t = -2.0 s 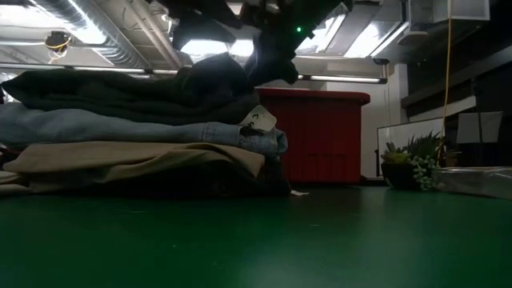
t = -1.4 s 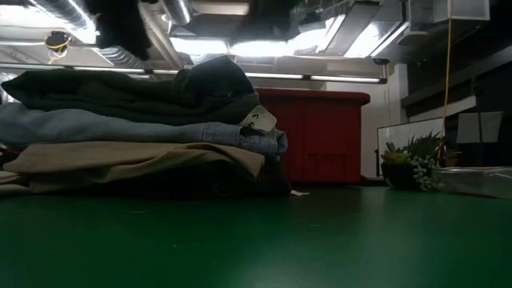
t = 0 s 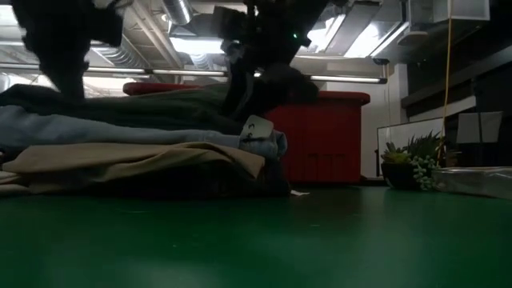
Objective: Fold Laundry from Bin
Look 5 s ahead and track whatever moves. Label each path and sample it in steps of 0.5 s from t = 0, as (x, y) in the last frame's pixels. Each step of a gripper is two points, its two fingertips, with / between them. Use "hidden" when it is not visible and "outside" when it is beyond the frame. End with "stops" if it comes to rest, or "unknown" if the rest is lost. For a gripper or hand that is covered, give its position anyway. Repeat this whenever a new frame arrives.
left gripper: (80, 107)/(73, 104) (123, 61)/(117, 56) (148, 75)/(140, 73) (120, 101)/(111, 97) (117, 101)/(108, 97) (119, 94)/(112, 90) (119, 79)/(122, 72) (131, 73)/(139, 65) (137, 80)/(146, 74) (138, 84)/(147, 78) (139, 84)/(148, 78)
right gripper: (222, 114)/(235, 120) (217, 67)/(227, 74) (214, 74)/(224, 74) (224, 110)/(235, 112) (231, 111)/(241, 115) (238, 104)/(246, 108) (250, 90)/(264, 96) (286, 81)/(309, 88) (328, 72)/(352, 77) (344, 85)/(358, 88) (304, 135)/(312, 140)

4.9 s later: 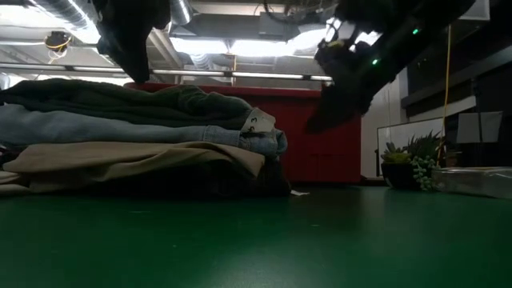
folded dark green pants: (128, 104) (128, 104) (128, 104) (128, 104) (128, 104) (126, 104) (120, 103) (118, 103) (119, 103) (127, 104) (138, 104)
folded light blue jeans: (134, 132) (134, 132) (134, 132) (134, 132) (134, 132) (132, 132) (126, 131) (124, 132) (124, 132) (133, 132) (145, 132)
folded khaki pants: (134, 164) (134, 164) (134, 164) (134, 164) (134, 164) (132, 164) (126, 163) (124, 164) (126, 164) (137, 164) (148, 164)
folded black pants: (148, 179) (148, 179) (148, 179) (148, 179) (148, 179) (146, 179) (140, 179) (138, 179) (139, 179) (149, 179) (160, 180)
left gripper: (139, 84)/(148, 78) (140, 84)/(149, 78) (142, 84)/(151, 78) (143, 84)/(152, 78) (144, 84)/(153, 78) (148, 82)/(157, 76) (148, 82)/(157, 76) (147, 82)/(156, 75) (143, 75)/(152, 67) (132, 51)/(138, 37) (124, 42)/(128, 26)
right gripper: (306, 128)/(314, 133) (296, 164)/(305, 170) (276, 169)/(286, 182) (279, 170)/(289, 185) (274, 159)/(287, 185) (260, 147)/(281, 185) (252, 147)/(271, 184) (250, 150)/(267, 184) (251, 153)/(267, 183) (261, 157)/(275, 184) (274, 157)/(287, 183)

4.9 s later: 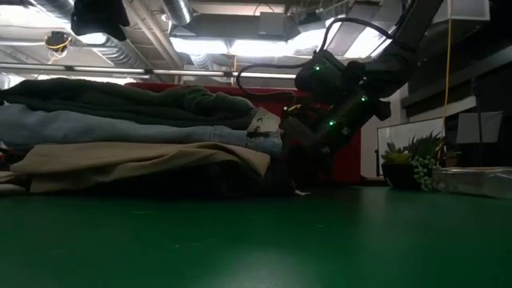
folded dark green pants: (130, 104) (170, 102) (198, 102) (226, 102) (227, 102) (228, 102) (235, 102) (241, 102) (244, 101) (240, 94) (235, 83)
folded light blue jeans: (137, 132) (176, 131) (204, 131) (232, 131) (232, 131) (232, 131) (233, 132) (236, 133) (236, 132) (231, 125) (224, 116)
folded khaki pants: (140, 164) (182, 164) (214, 165) (246, 166) (246, 166) (246, 166) (246, 166) (250, 166) (251, 165) (248, 159) (244, 150)
folded black pants: (152, 179) (192, 181) (219, 182) (246, 183) (246, 183) (246, 183) (247, 183) (250, 184) (251, 184) (248, 181) (245, 179)
left gripper: (123, 42)/(128, 26) (125, 42)/(130, 26) (104, 99)/(98, 88) (82, 155)/(66, 150) (109, 164)/(107, 143) (113, 170)/(130, 122) (118, 173)/(138, 131) (123, 172)/(141, 139) (125, 171)/(142, 140) (125, 164)/(141, 133) (124, 154)/(139, 122)
right gripper: (266, 157)/(279, 183) (306, 156)/(316, 180) (333, 157)/(343, 180) (360, 158)/(370, 181) (360, 158)/(369, 181) (359, 158)/(369, 181) (358, 159)/(368, 181) (355, 159)/(365, 181) (353, 158)/(363, 180) (348, 143)/(358, 166) (342, 121)/(352, 145)

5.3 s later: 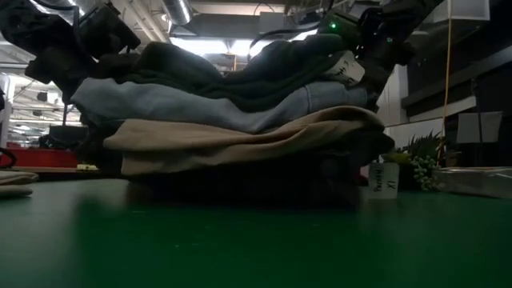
folded dark green pants: (232, 77) (234, 80) (236, 84) (236, 87) (235, 90) (233, 92) (226, 85) (226, 83) (224, 87) (219, 85) (219, 82)
folded light blue jeans: (220, 110) (222, 113) (223, 116) (224, 119) (223, 120) (218, 121) (207, 119) (205, 118) (202, 119) (195, 114) (193, 113)
folded khaki pants: (242, 145) (241, 149) (240, 153) (239, 156) (239, 156) (235, 158) (222, 153) (221, 152) (225, 156) (226, 152) (225, 149)
folded black pants: (242, 177) (242, 179) (242, 181) (242, 182) (241, 183) (237, 183) (230, 181) (229, 180) (224, 180) (218, 177) (218, 176)
left gripper: (124, 148)/(138, 116) (122, 150)/(136, 118) (121, 151)/(135, 120) (120, 152)/(134, 121) (120, 152)/(133, 121) (119, 154)/(133, 122) (118, 154)/(132, 123) (118, 154)/(131, 123) (115, 154)/(129, 123) (111, 153)/(125, 122) (110, 152)/(123, 121)
right gripper: (338, 108)/(348, 132) (365, 126)/(378, 145) (393, 143)/(408, 158) (410, 163)/(426, 174) (401, 177)/(419, 192) (356, 160)/(378, 195) (342, 137)/(362, 173) (340, 135)/(360, 170) (328, 141)/(350, 175) (316, 131)/(338, 163) (316, 129)/(338, 161)

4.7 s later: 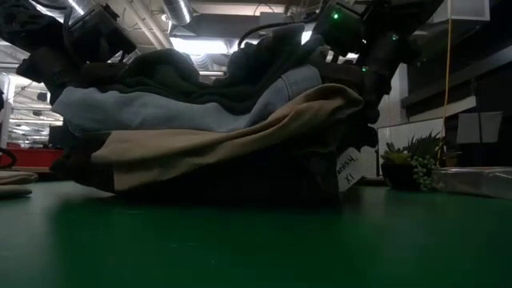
folded dark green pants: (218, 81) (220, 83) (222, 86) (220, 87) (218, 88) (217, 76) (219, 45) (222, 14) (224, 3) hidden hidden
folded light blue jeans: (192, 110) (194, 115) (198, 117) (196, 119) (192, 120) (192, 107) (197, 73) (203, 40) (212, 18) (220, 0) hidden
folded khaki pants: (224, 146) (226, 151) (230, 154) (227, 157) (224, 159) (220, 145) (218, 108) (215, 71) (217, 47) (219, 22) hidden
folded black pants: (216, 174) (219, 178) (221, 178) (217, 180) (214, 181) (213, 172) (217, 151) (221, 129) (223, 108) (224, 79) (225, 41)
left gripper: (110, 152)/(123, 121) (110, 152)/(123, 121) (110, 151)/(124, 120) (110, 152)/(123, 121) (109, 153)/(123, 122) (115, 146)/(128, 116) (132, 127)/(142, 100) (149, 108)/(156, 83) (159, 86)/(165, 63) (168, 54)/(173, 33) (178, 14)/(182, 0)
right gripper: (313, 122)/(334, 154) (318, 133)/(340, 166) (325, 138)/(346, 170) (318, 142)/(337, 172) (310, 144)/(328, 173) (304, 135)/(319, 162) (298, 109)/(312, 134) (293, 84)/(304, 107) (288, 63)/(298, 85) (282, 34)/(291, 55) (274, 2)/(280, 20)

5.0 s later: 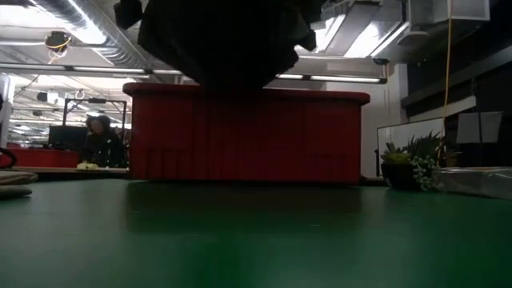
folded dark green pants: hidden hidden (256, 2) (253, 29) (250, 56) (248, 80) hidden hidden hidden hidden hidden
folded light blue jeans: hidden hidden (250, 14) (242, 37) (235, 61) (227, 82) hidden hidden hidden hidden hidden
folded khaki pants: hidden (246, 1) (247, 28) hidden hidden hidden hidden hidden hidden hidden hidden
folded black pants: (225, 41) (234, 29) (238, 50) hidden hidden hidden hidden hidden hidden hidden hidden
left gripper: (178, 14)/(182, 0) (200, 12)/(204, 0) (210, 34)/(213, 20) (209, 58)/(213, 44) (208, 81)/(213, 69) (206, 103)/(211, 91) (201, 113)/(208, 101) (198, 117)/(208, 102) (194, 118)/(206, 105) (190, 118)/(202, 109) (186, 118)/(200, 112)
right gripper: (274, 2)/(280, 20) (270, 9)/(275, 25) (273, 34)/(278, 48) (275, 56)/(280, 70) (276, 79)/(282, 91) (276, 100)/(283, 112) (275, 110)/(281, 122) (276, 112)/(285, 125) (281, 112)/(291, 124) (287, 113)/(297, 122) (291, 113)/(302, 121)

